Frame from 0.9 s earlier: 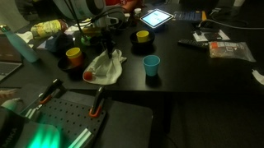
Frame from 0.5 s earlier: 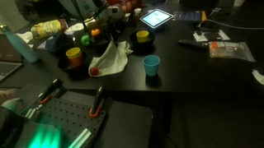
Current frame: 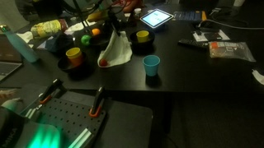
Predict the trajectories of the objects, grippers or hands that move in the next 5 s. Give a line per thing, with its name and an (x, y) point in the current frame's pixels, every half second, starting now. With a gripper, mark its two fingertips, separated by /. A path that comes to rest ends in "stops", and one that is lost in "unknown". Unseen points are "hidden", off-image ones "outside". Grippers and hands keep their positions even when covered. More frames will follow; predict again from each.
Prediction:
white cloth: (117, 51) (117, 51) (116, 53) (109, 58) (103, 63) (102, 64) (101, 65) (101, 65) (102, 66) (102, 56) (101, 42)
gripper: (119, 36)/(118, 36) (119, 38)/(118, 38) (115, 39)/(114, 40) (104, 50)/(103, 50) (91, 60)/(87, 60) (97, 58)/(88, 56) (101, 62)/(91, 59) (98, 69)/(89, 64) (99, 73)/(93, 70) (98, 68)/(97, 67) (98, 50)/(97, 50)

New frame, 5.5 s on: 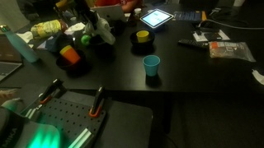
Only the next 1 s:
white cloth: (100, 30) (99, 35) (101, 39)
gripper: (96, 30)/(95, 31) (97, 37)/(95, 37) (100, 45)/(96, 46)

